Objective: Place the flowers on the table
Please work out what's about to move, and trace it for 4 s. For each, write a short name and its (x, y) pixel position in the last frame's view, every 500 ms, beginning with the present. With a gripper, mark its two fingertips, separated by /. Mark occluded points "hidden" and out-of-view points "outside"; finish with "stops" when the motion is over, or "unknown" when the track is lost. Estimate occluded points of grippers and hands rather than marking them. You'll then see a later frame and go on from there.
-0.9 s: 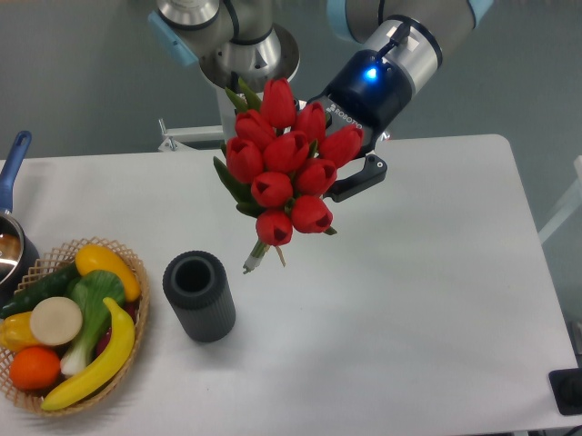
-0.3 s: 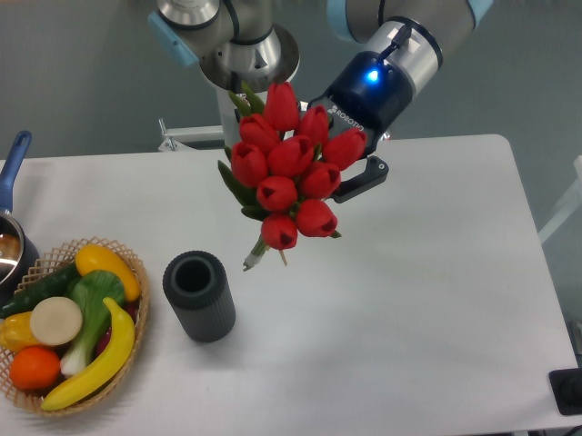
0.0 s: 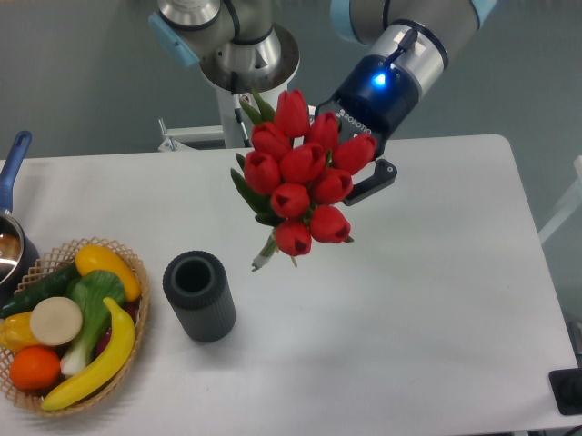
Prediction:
red tulip bouquet: (301, 177) (335, 205) (361, 226) (374, 239) (384, 256) (382, 270) (375, 279) (369, 282) (369, 282)
gripper: (303, 220)/(274, 198) (348, 237)/(317, 224) (381, 226)/(351, 220) (393, 215)/(366, 213) (396, 234)/(373, 233) (393, 252)/(369, 250) (391, 258)/(368, 256) (416, 261)/(366, 257) (457, 237)/(406, 231)

